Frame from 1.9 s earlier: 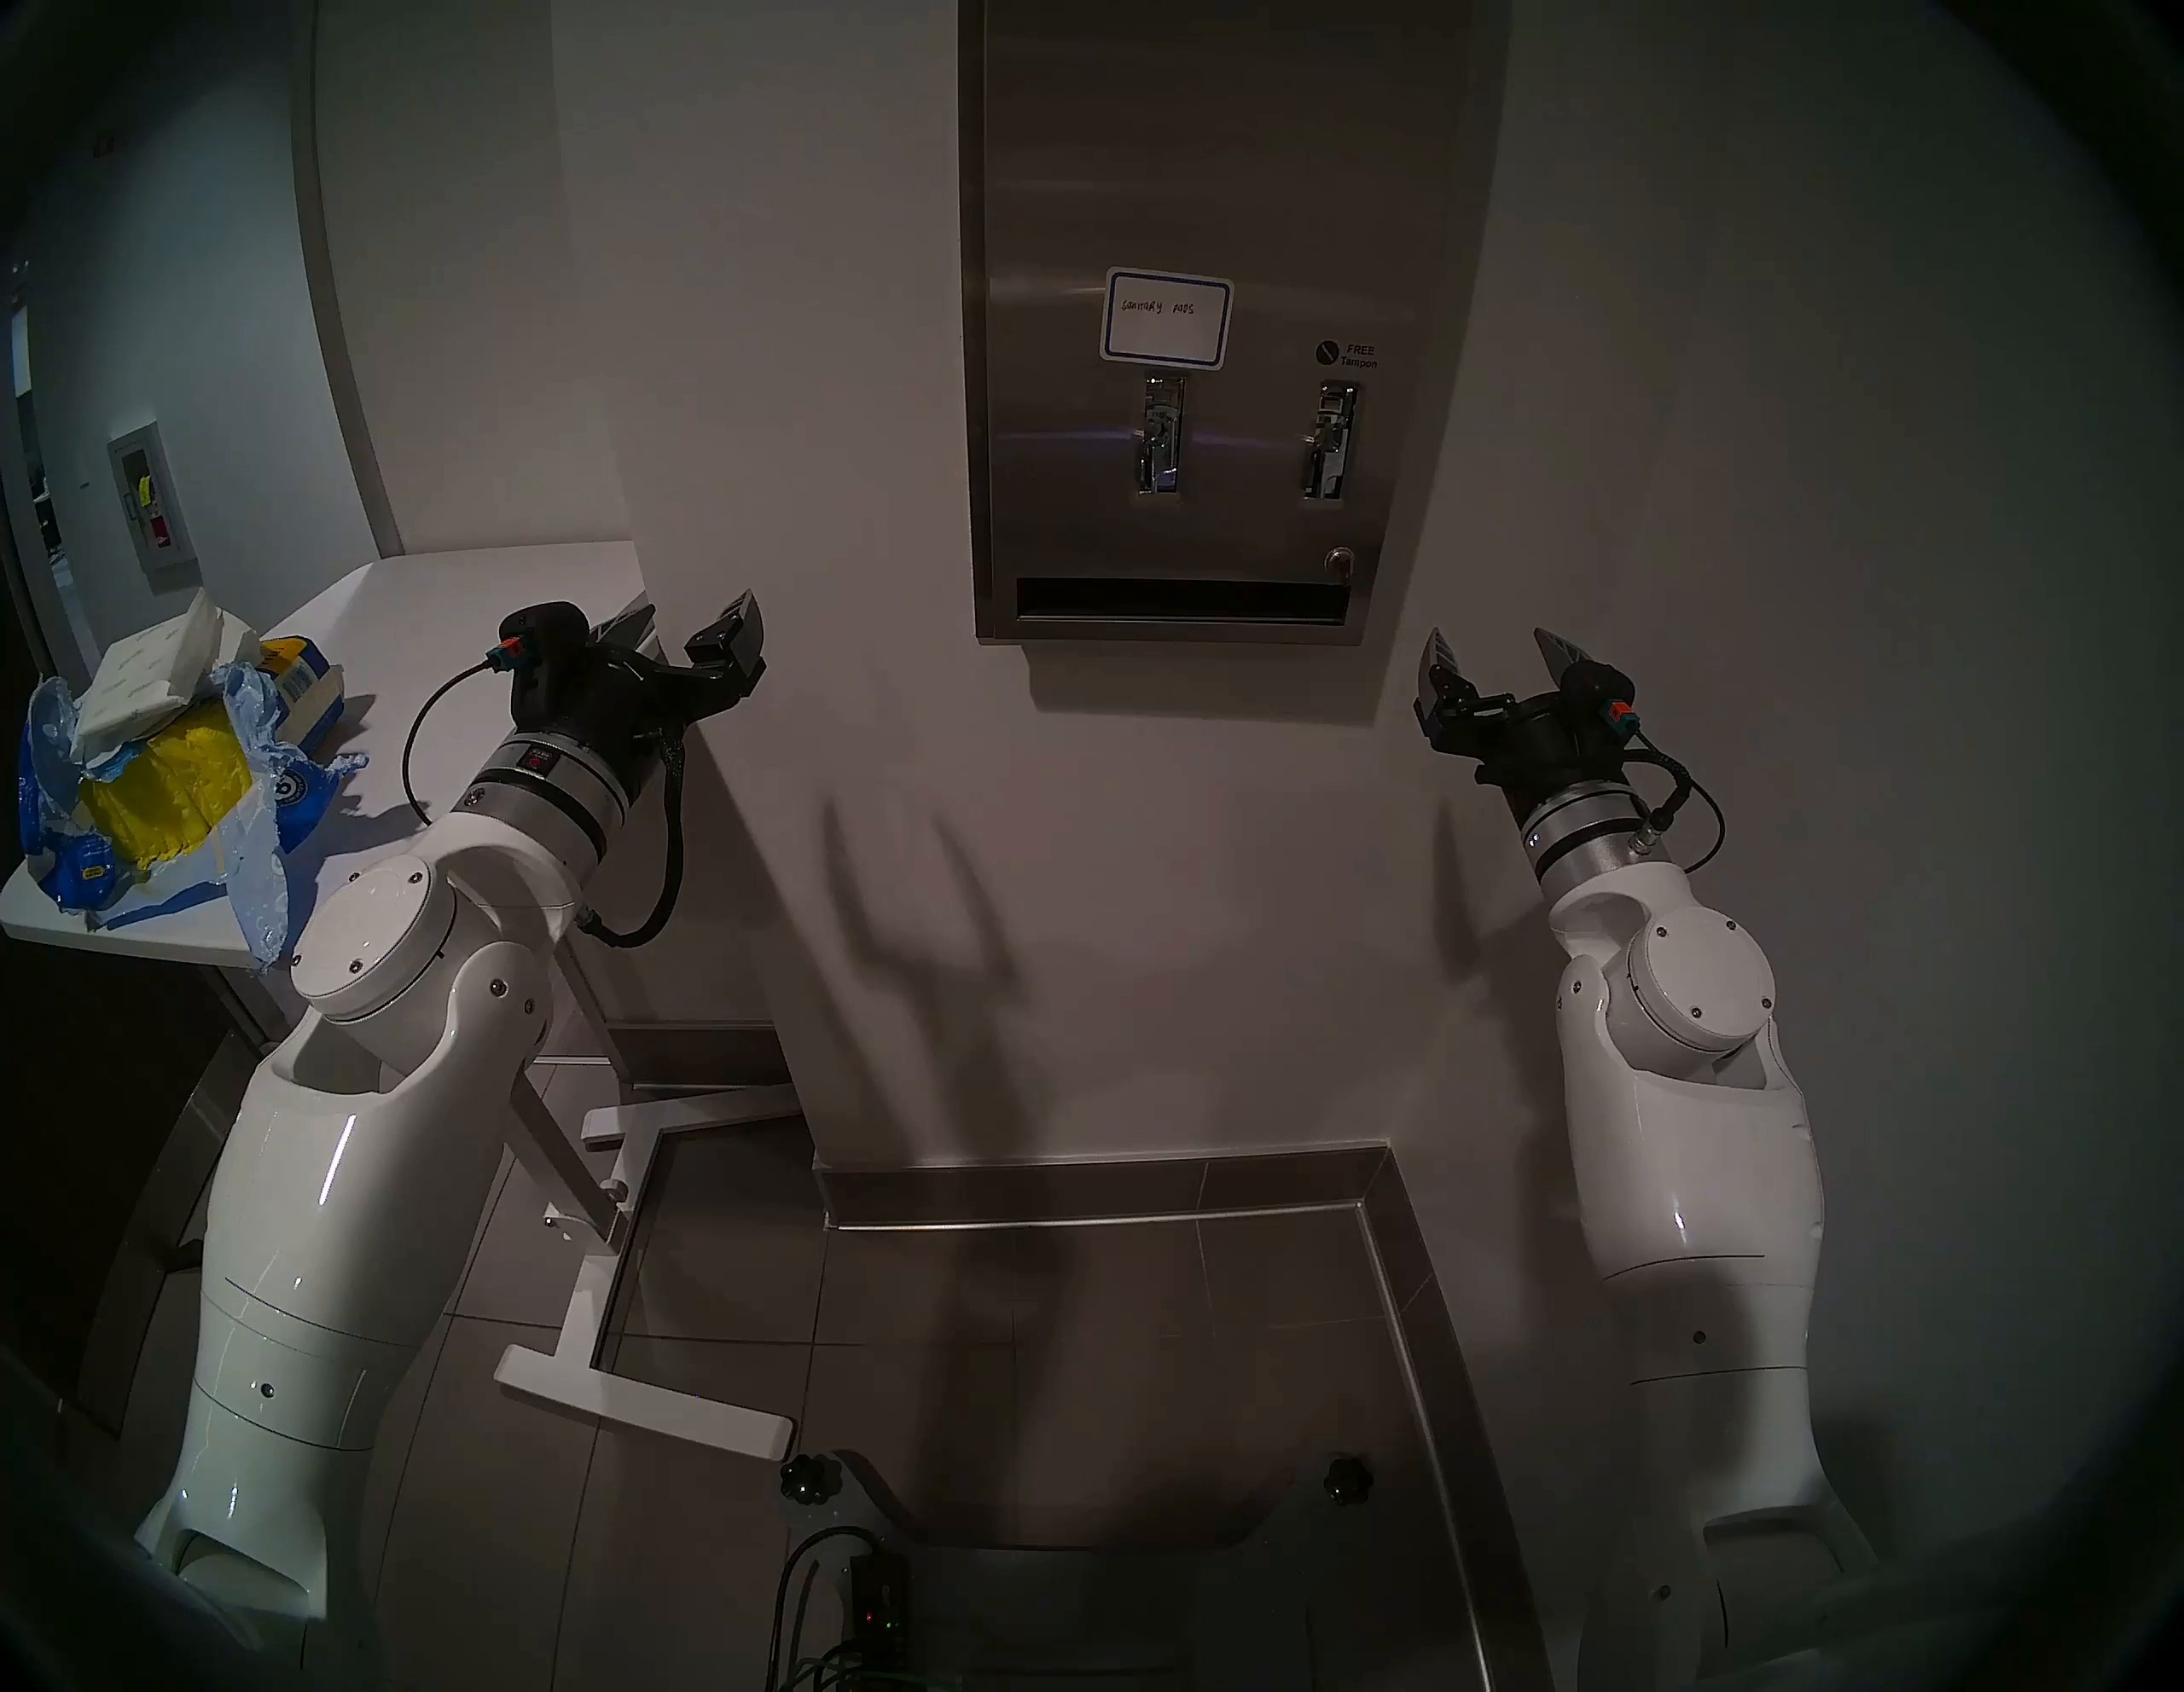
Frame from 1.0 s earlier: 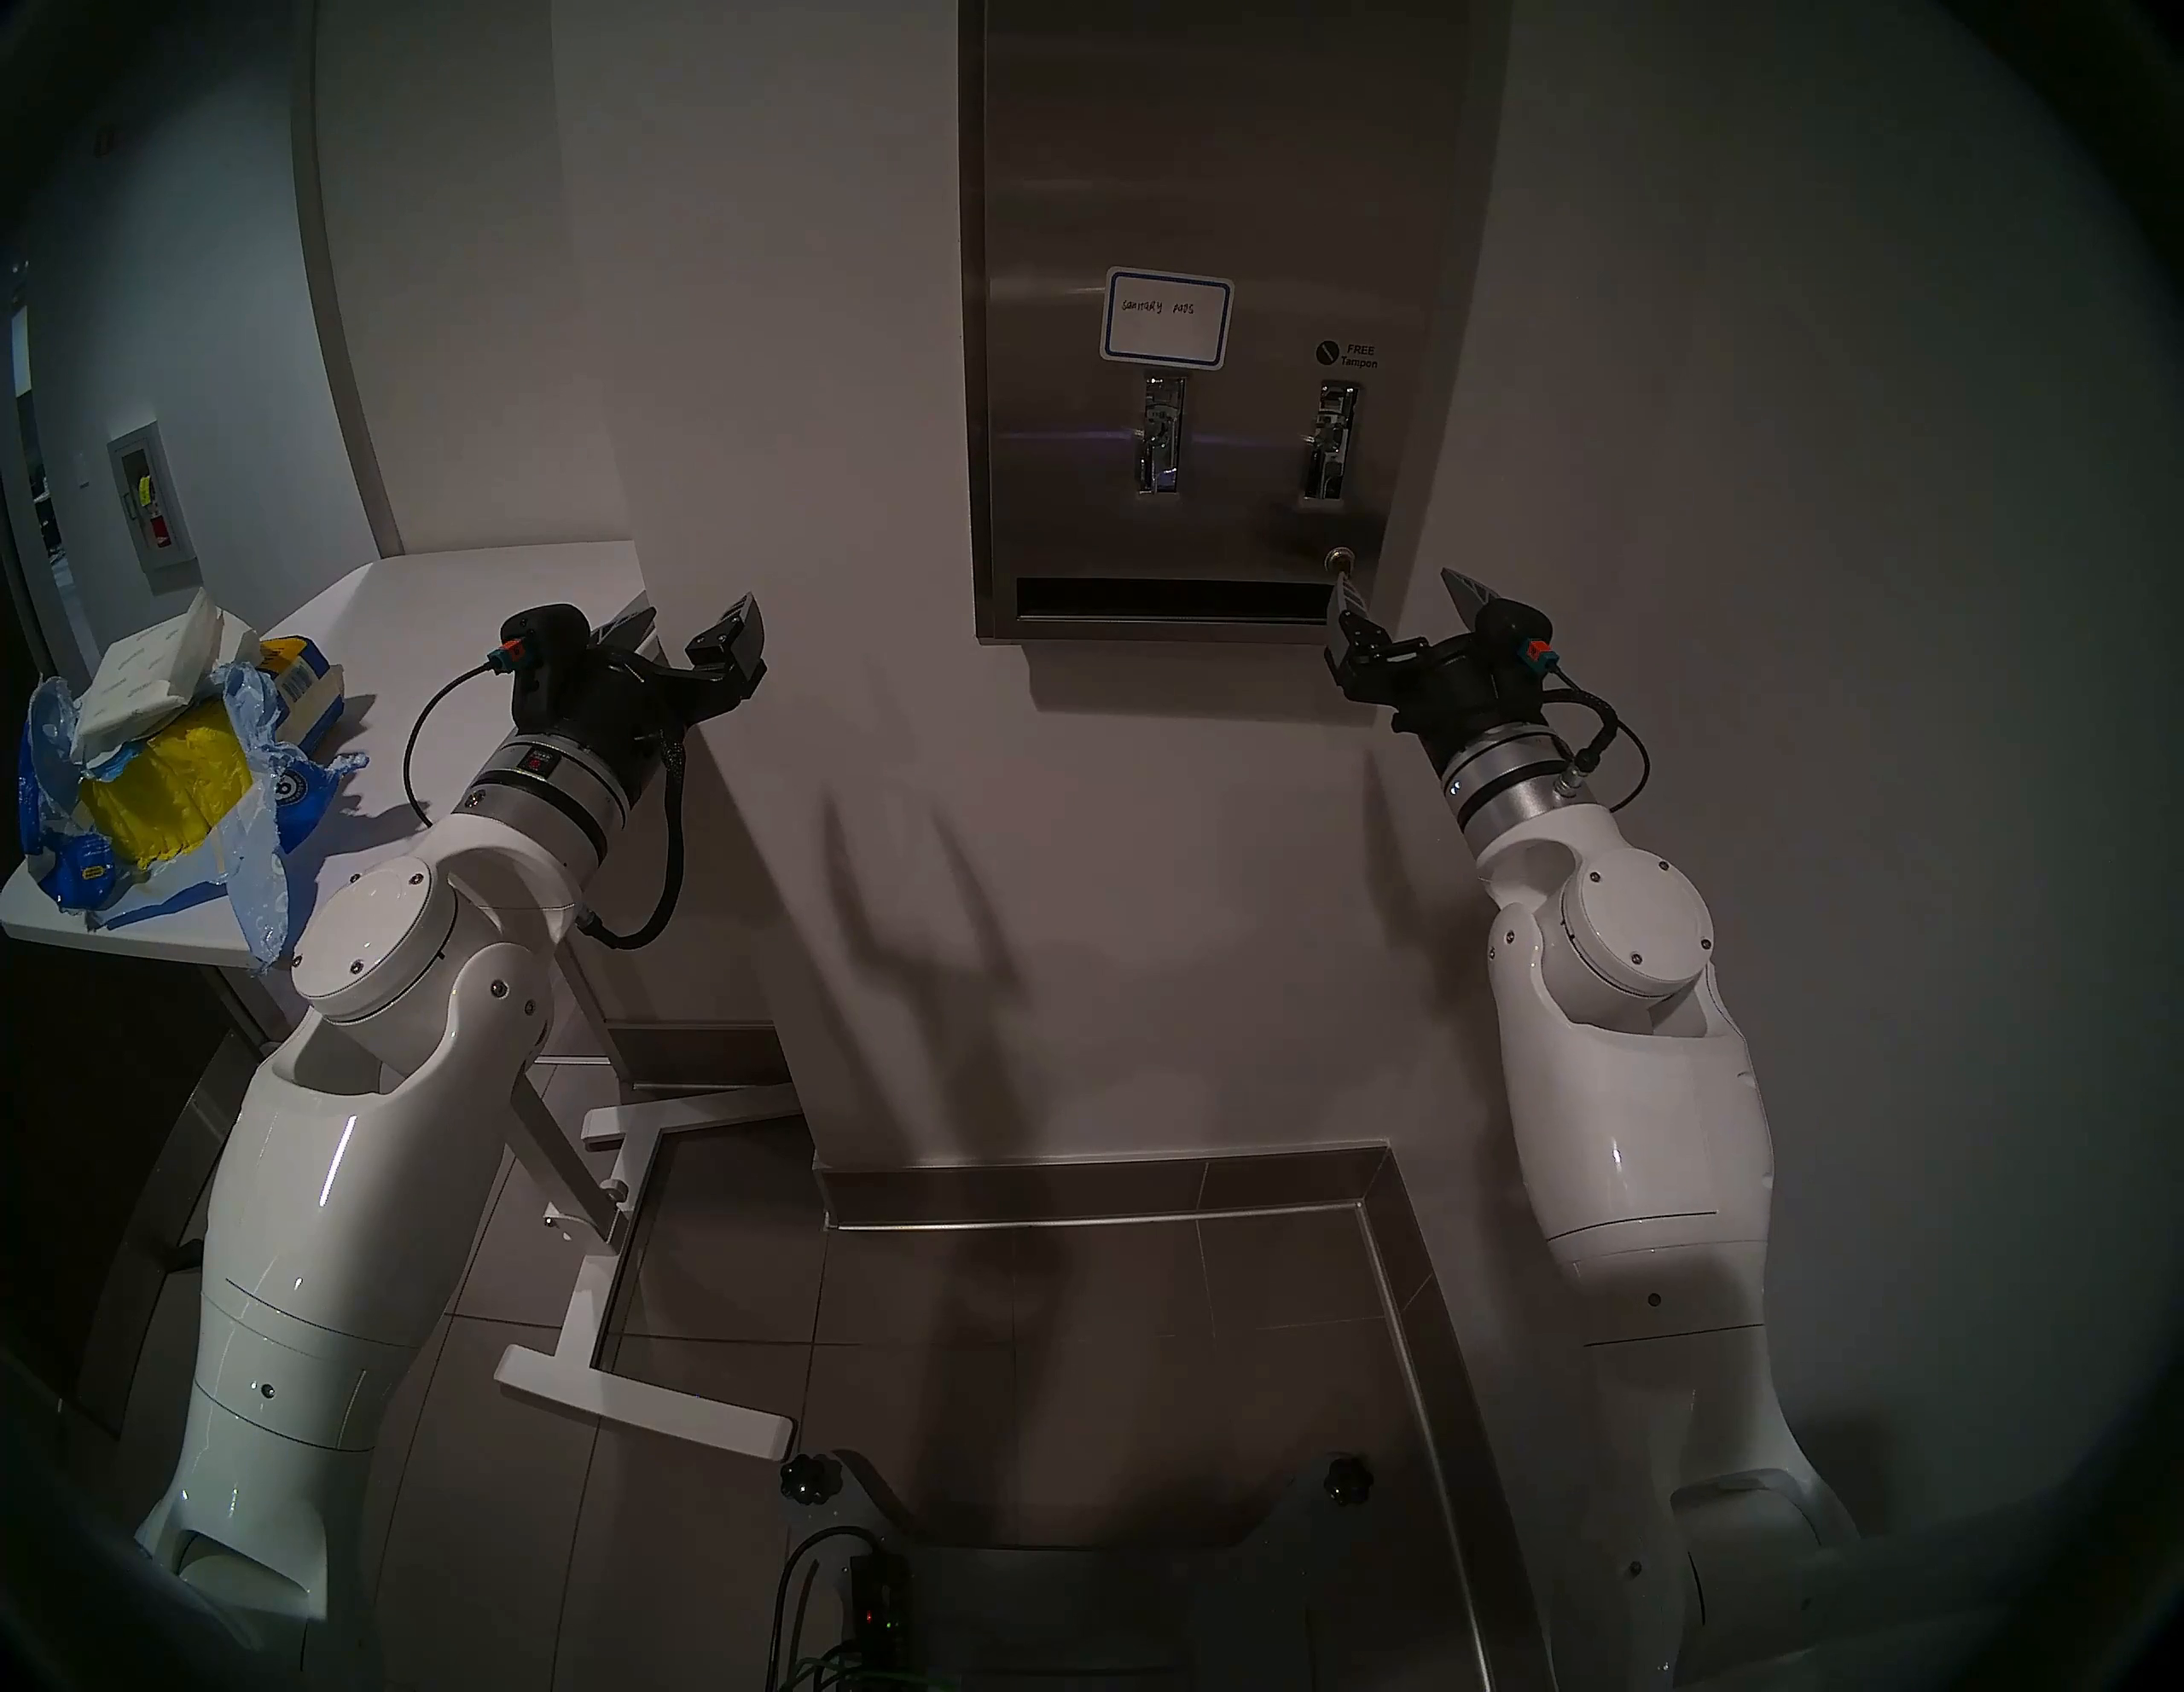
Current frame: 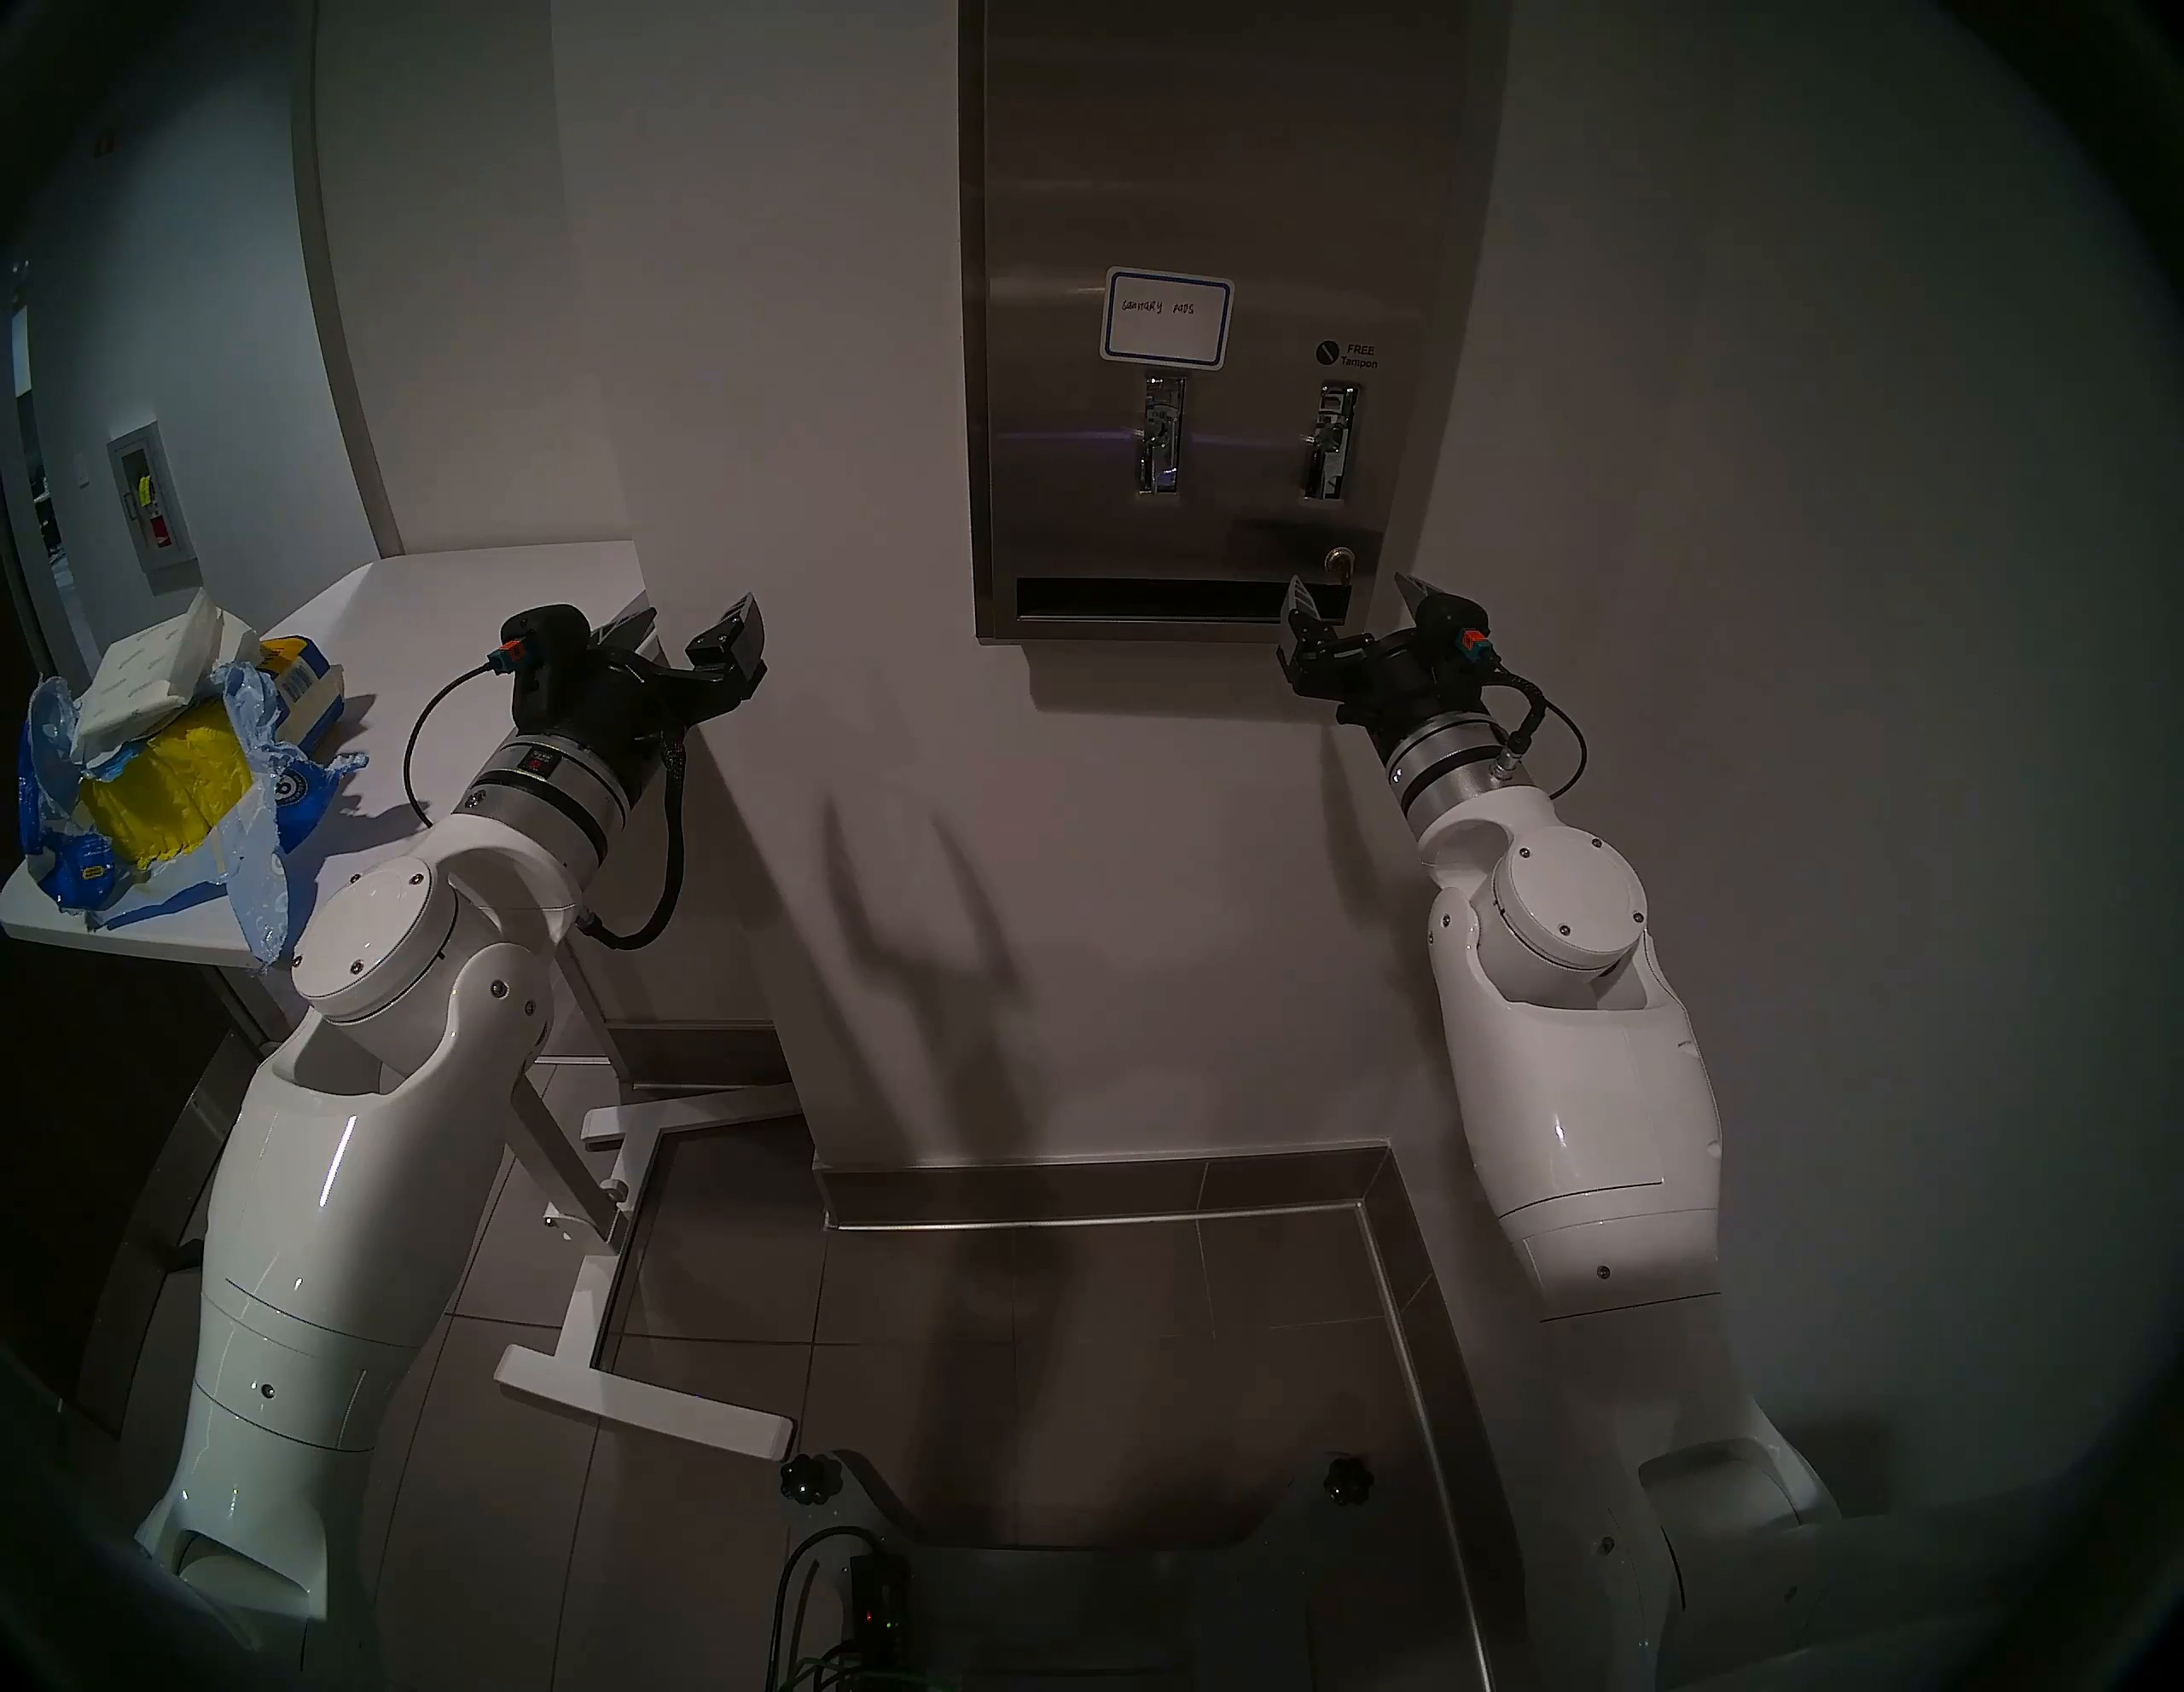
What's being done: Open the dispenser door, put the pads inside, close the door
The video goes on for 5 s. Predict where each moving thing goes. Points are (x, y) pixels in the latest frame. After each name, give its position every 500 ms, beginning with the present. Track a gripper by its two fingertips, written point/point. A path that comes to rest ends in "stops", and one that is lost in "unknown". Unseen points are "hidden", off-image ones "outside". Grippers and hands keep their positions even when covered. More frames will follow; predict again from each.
robot's right gripper: (1415, 607)/(1316, 611) (1397, 600)/(1319, 604) (1380, 595)/(1338, 597) (1380, 588)/(1351, 590) (1369, 592)/(1366, 593) (1393, 587)/(1391, 587) (1468, 602)/(1465, 602) (1476, 636)/(1473, 637) (1451, 651)/(1448, 651) (1441, 648)/(1439, 648) (1415, 628)/(1413, 628)

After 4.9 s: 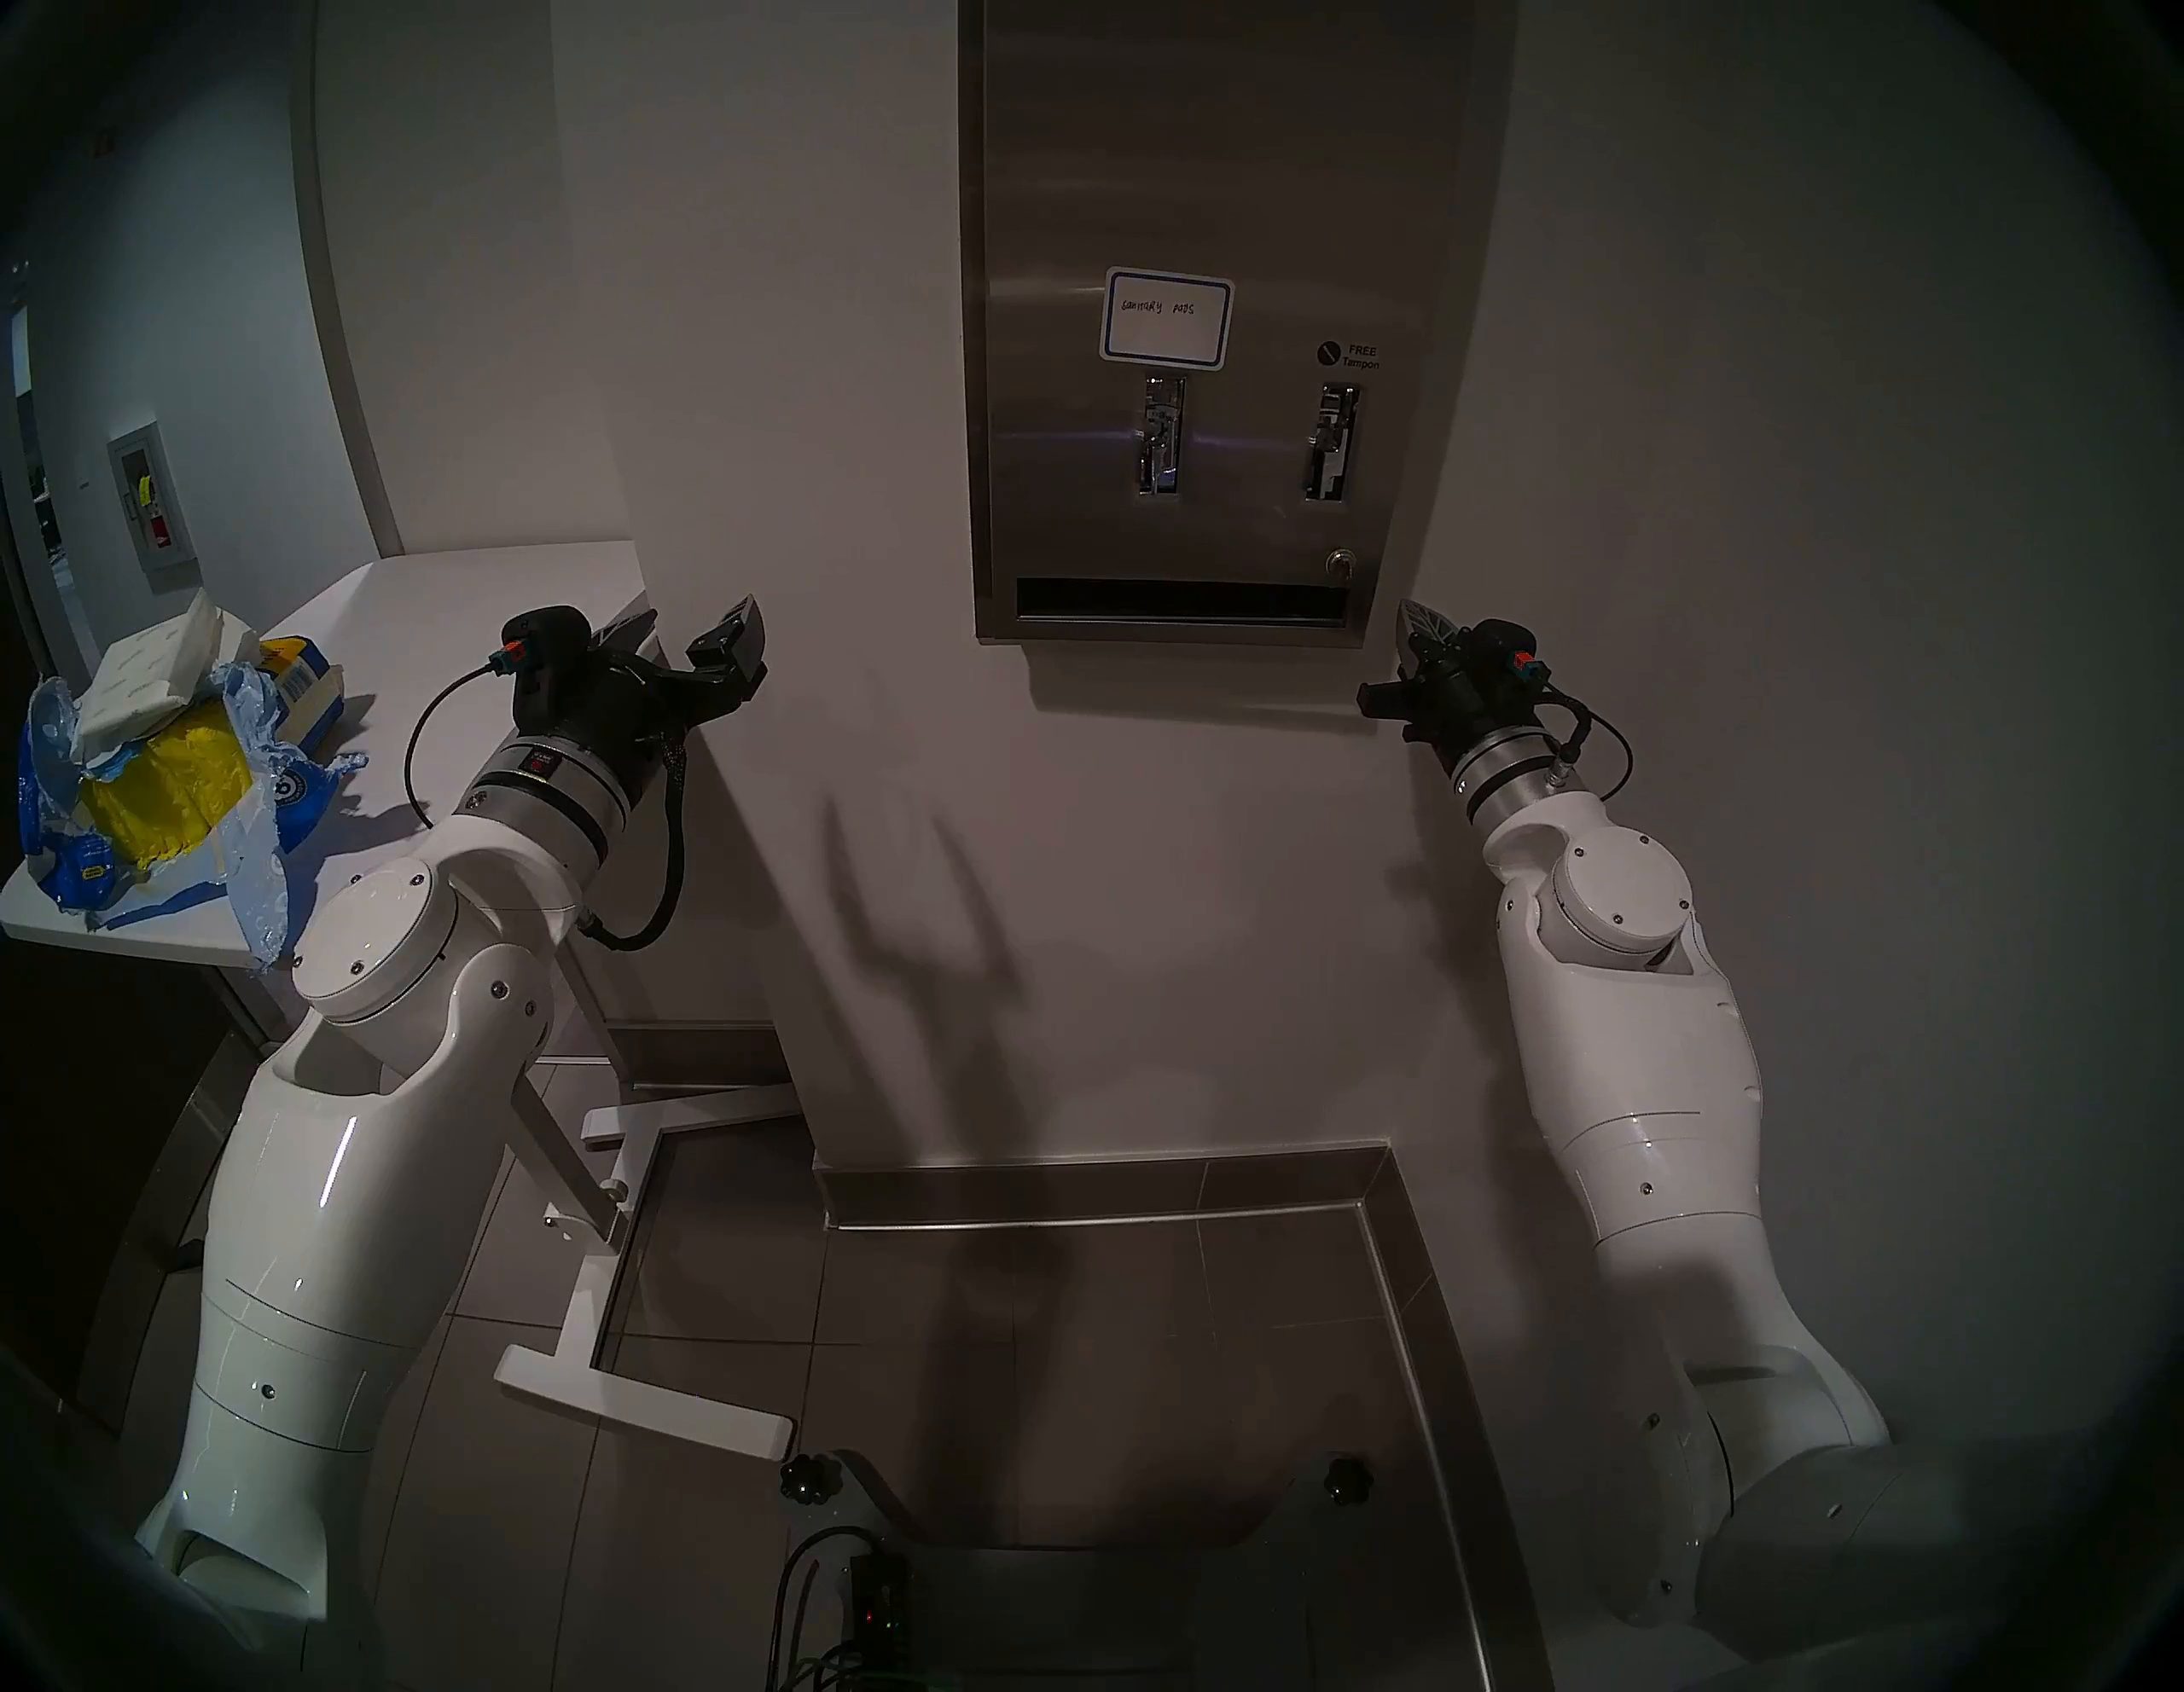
robot's right gripper: (1425, 632)/(1423, 633) (1405, 626)/(1403, 626) (1418, 632)/(1416, 633) (1451, 632)/(1449, 633) (1504, 669)/(1503, 671) (1506, 677)/(1505, 679) (1430, 658)/(1429, 660) (1405, 653)/(1404, 655) (1402, 645)/(1401, 647) (1393, 631)/(1392, 632) (1387, 628)/(1386, 629)

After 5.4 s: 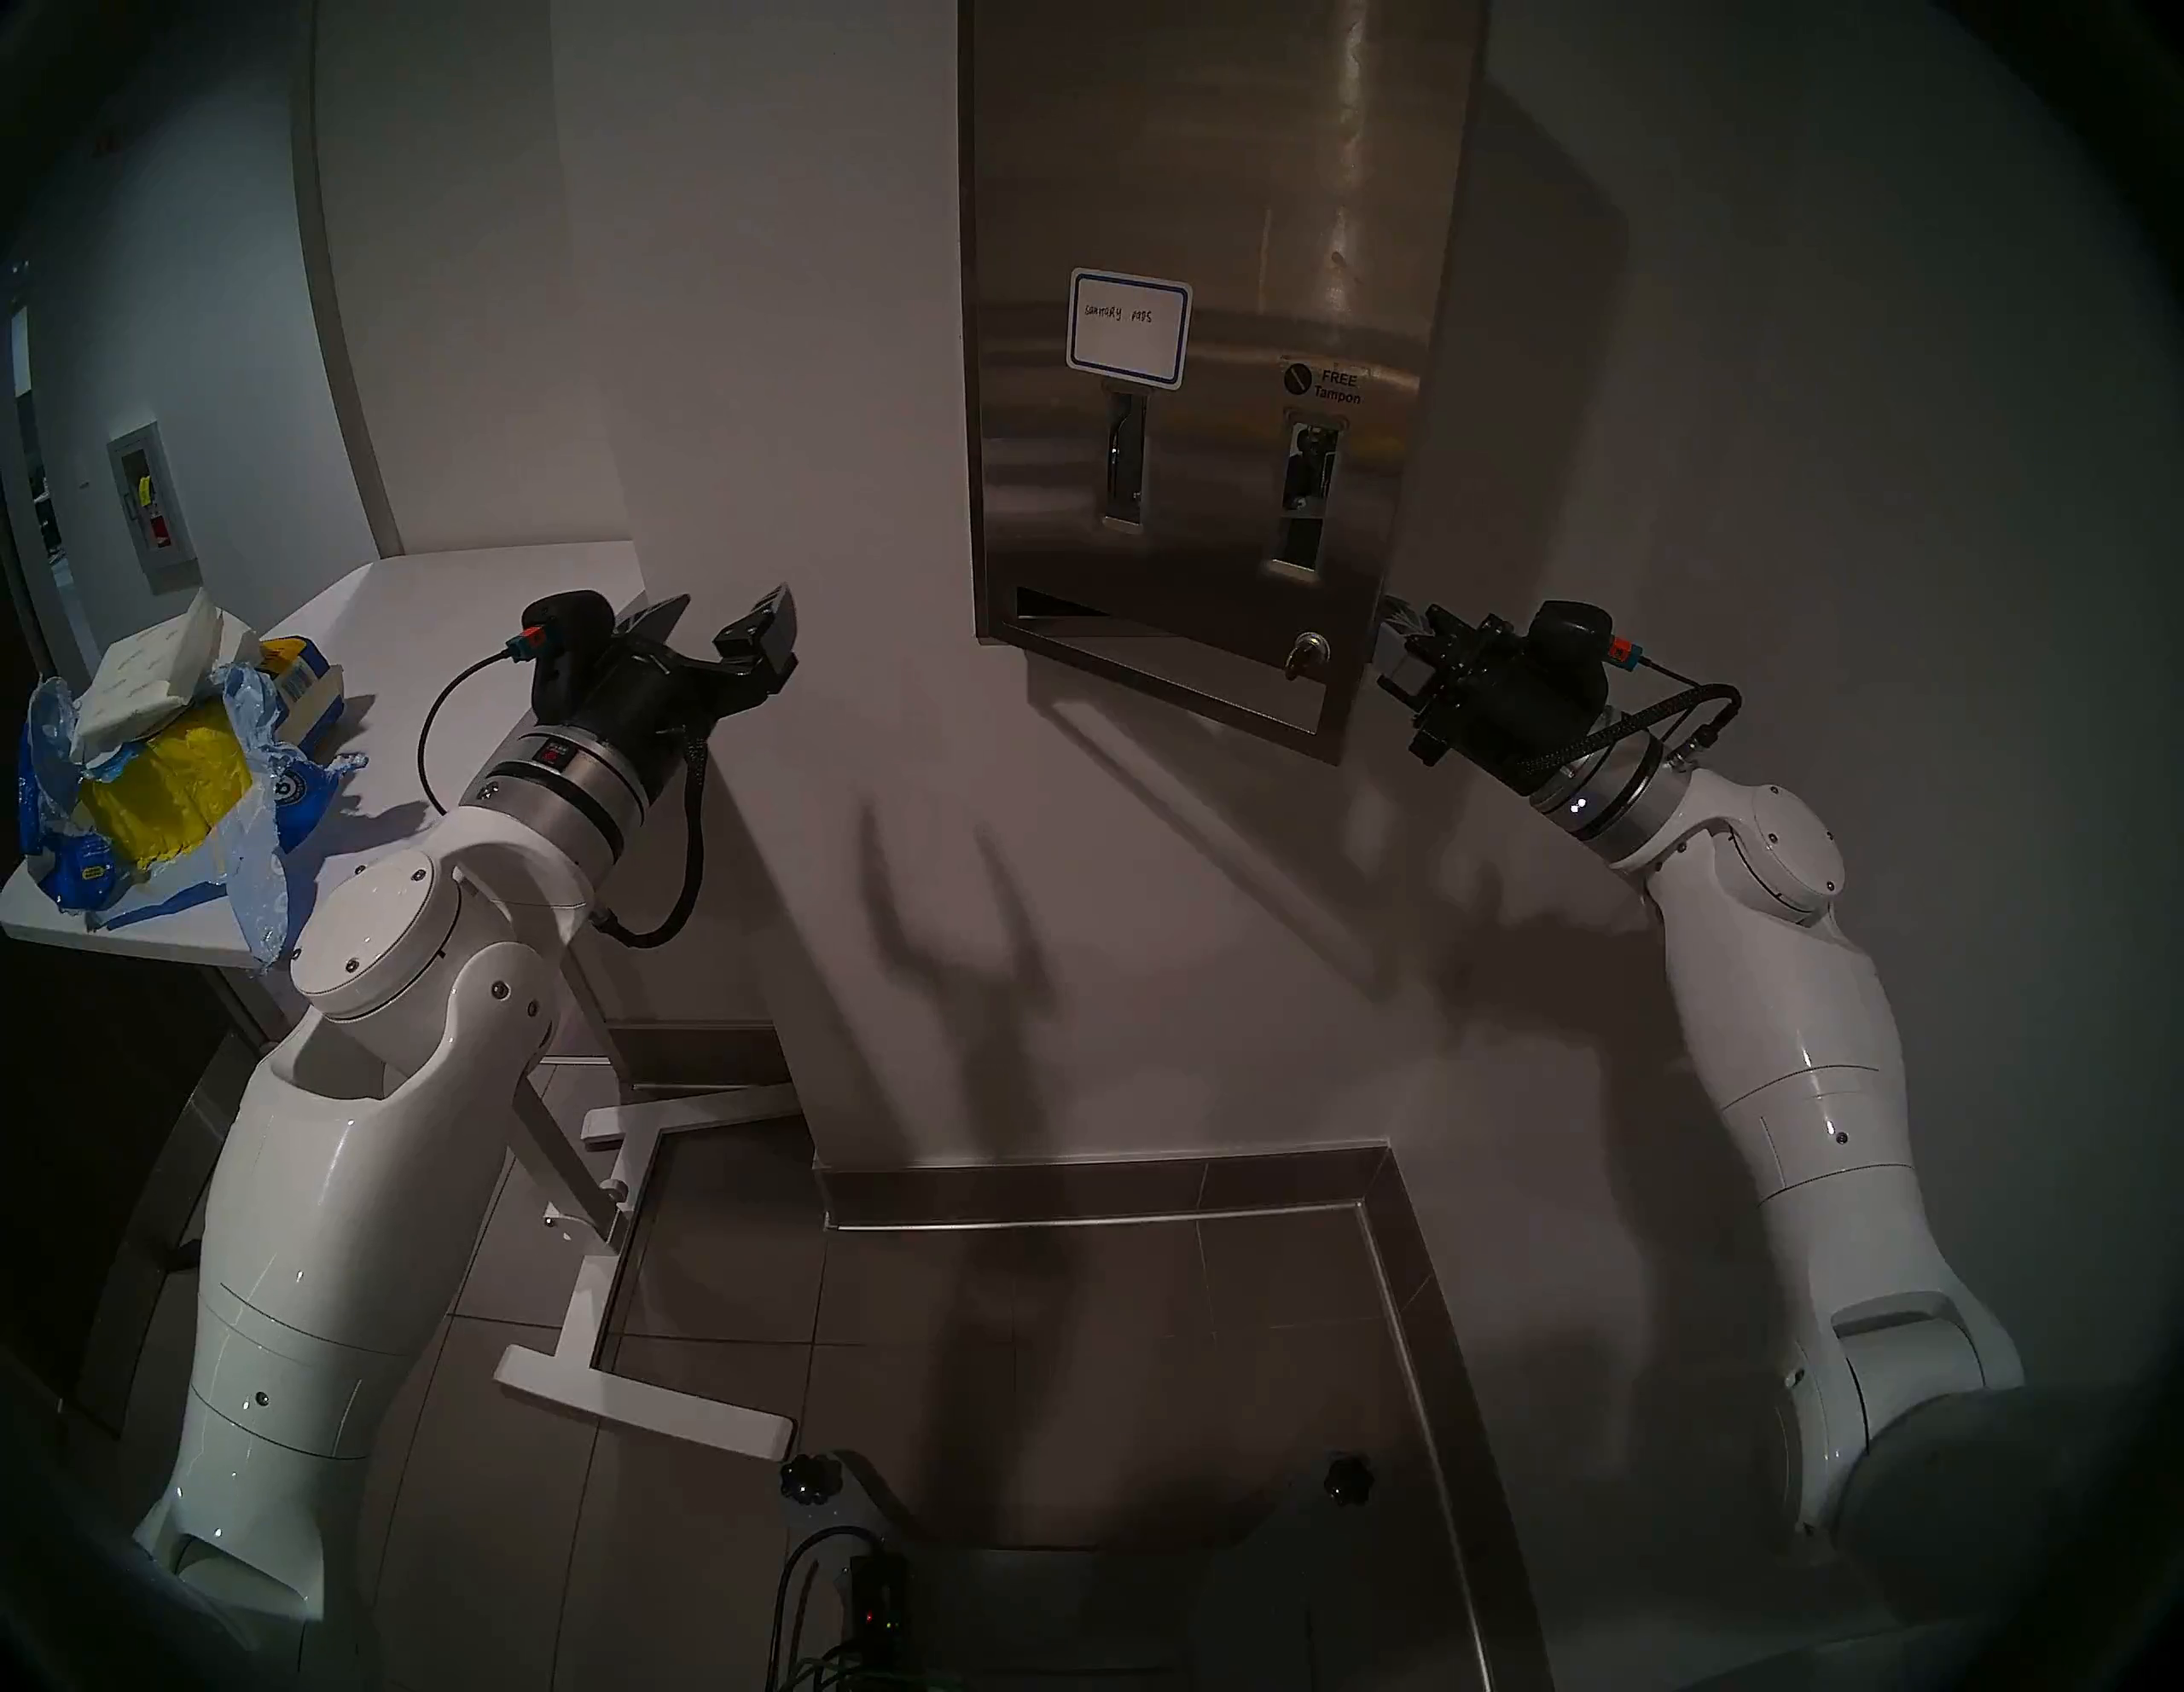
robot's left gripper: (661, 625)/(762, 616) (792, 568)/(894, 567) (942, 517)/(1047, 512) (1100, 482)/(1217, 485) (1175, 513)/(1294, 533) (1237, 516)/(1357, 540) (1260, 511)/(1381, 533) (1277, 488)/(1401, 507) (1295, 481)/(1419, 498) (1299, 478)/(1424, 494) (1278, 469)/(1402, 487)

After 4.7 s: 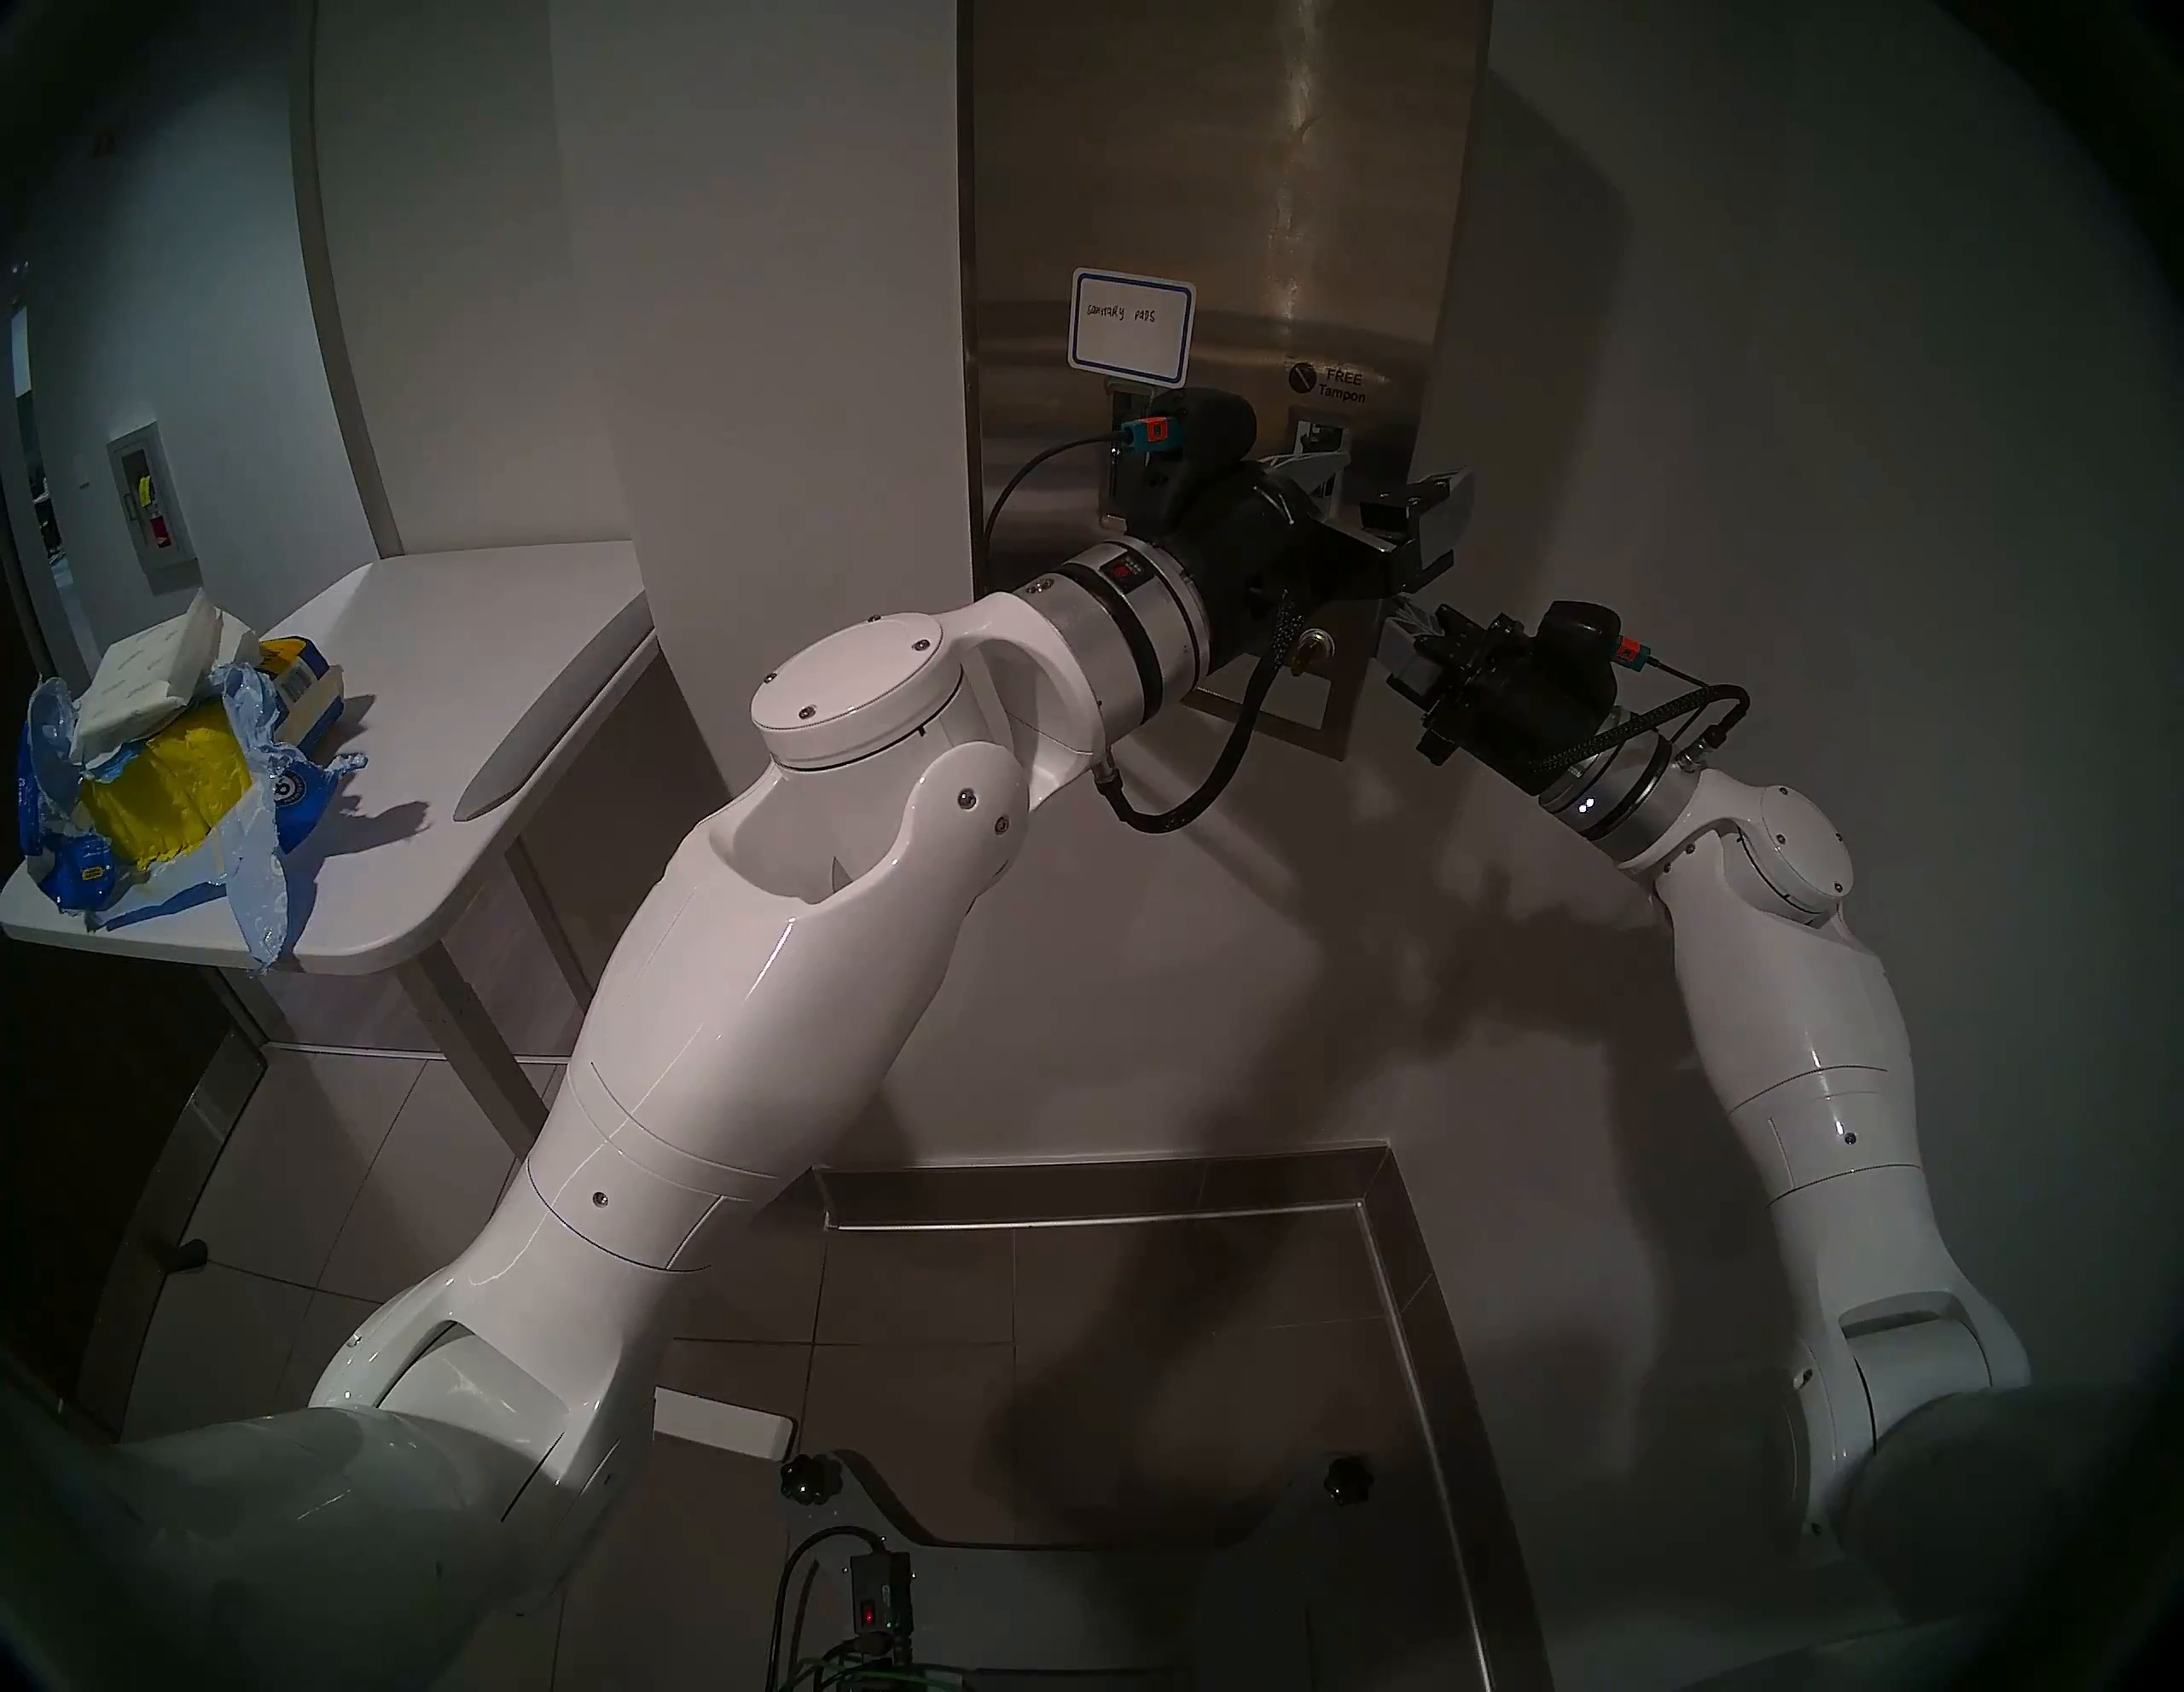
robot's left gripper: (1298, 476)/(1422, 493) (1260, 466)/(1383, 486) (1270, 481)/(1393, 501) (1303, 508)/(1429, 527) (1276, 487)/(1406, 507) (1293, 487)/(1312, 490) (1324, 493)/(1344, 496) (1300, 486)/(1432, 508) (1306, 502)/(1438, 526) (1291, 503)/(1419, 524) (1311, 506)/(1382, 517)

